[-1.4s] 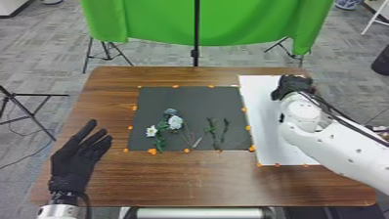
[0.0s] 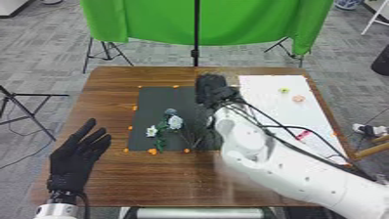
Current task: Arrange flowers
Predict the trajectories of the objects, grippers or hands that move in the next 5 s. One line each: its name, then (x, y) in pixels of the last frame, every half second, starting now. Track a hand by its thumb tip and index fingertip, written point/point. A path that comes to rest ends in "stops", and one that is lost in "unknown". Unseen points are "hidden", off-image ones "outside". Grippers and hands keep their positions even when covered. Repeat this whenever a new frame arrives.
pink flower head: (298, 99) (298, 99) (298, 99) (298, 99) hidden (298, 99) hidden hidden (262, 88) (228, 103) (216, 117)
right hand: (201, 101)/(198, 96) (195, 124)/(192, 120) (196, 127)/(194, 121) (207, 118)/(206, 108) (257, 93)/(263, 82) (293, 85)/(302, 74) (293, 104)/(300, 96) (292, 101)/(294, 95) (270, 94)/(271, 88) (232, 107)/(232, 101) (221, 119)/(221, 113)

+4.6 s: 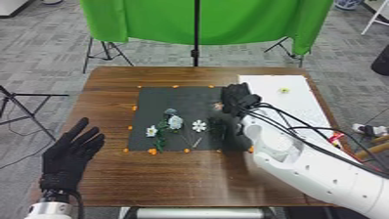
pink flower head: (219, 106) (215, 120) stops
yellow flower head: (284, 91) (284, 91) hidden hidden hidden hidden hidden hidden hidden hidden (241, 130)
left hand: (101, 144)/(103, 136) (104, 144)/(106, 136) (106, 144)/(108, 136) (108, 143)/(111, 135) (109, 140)/(111, 131) (107, 138)/(110, 130) (107, 140)/(109, 132) (107, 142)/(109, 135) (109, 143)/(111, 135) stops
right hand: (224, 110)/(223, 105) (221, 122)/(220, 115) (245, 107)/(245, 95) (272, 92)/(277, 82) (278, 96)/(283, 89) (285, 94)/(286, 88) (279, 90)/(278, 84) (267, 95)/(265, 90) (239, 129)/(237, 124) (231, 131)/(231, 125) (238, 120)/(246, 113)

